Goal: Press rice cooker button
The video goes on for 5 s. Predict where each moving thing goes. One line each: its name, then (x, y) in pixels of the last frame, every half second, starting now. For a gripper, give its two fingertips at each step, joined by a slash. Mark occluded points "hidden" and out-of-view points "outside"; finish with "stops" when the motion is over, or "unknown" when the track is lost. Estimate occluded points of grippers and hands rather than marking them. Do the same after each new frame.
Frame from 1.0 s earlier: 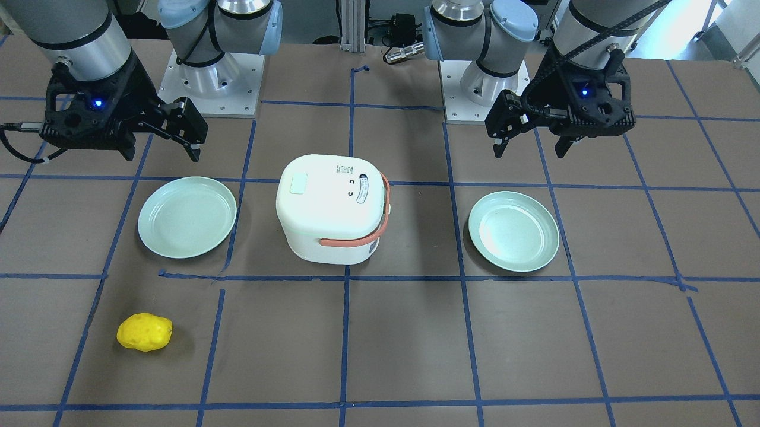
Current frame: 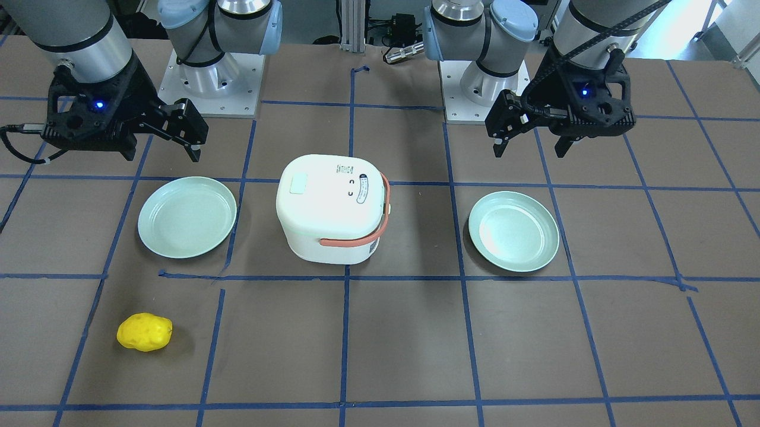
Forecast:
robot's right gripper: (195, 157)/(135, 155) (195, 158)/(135, 156) (195, 160)/(139, 158) (195, 164)/(181, 163) (231, 170)/(231, 170) (269, 184)/(269, 184) (287, 187)/(287, 187) (291, 187)/(291, 187) stops

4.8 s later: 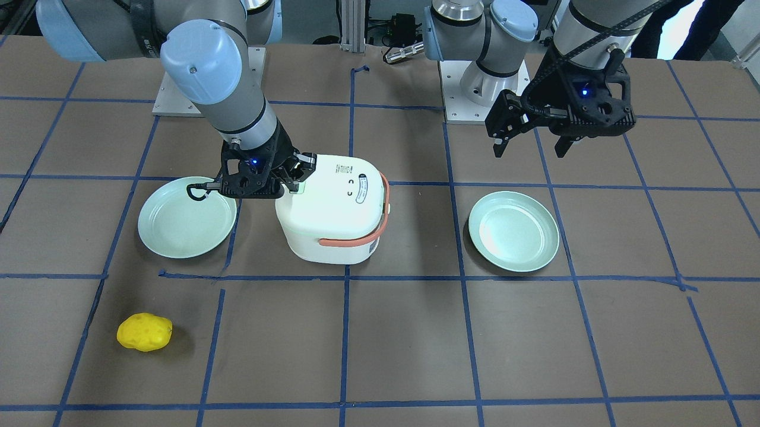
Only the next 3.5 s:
white rice cooker lid: (331, 193) (331, 193) (336, 186) (340, 177) (376, 165) stops
robot's right gripper: (293, 188)/(293, 188) (293, 188)/(293, 188) (292, 188)/(292, 188) (288, 185)/(259, 184) (253, 183)/(197, 177) (208, 180)/(147, 172) (200, 165)/(139, 158) (202, 161)/(141, 155)

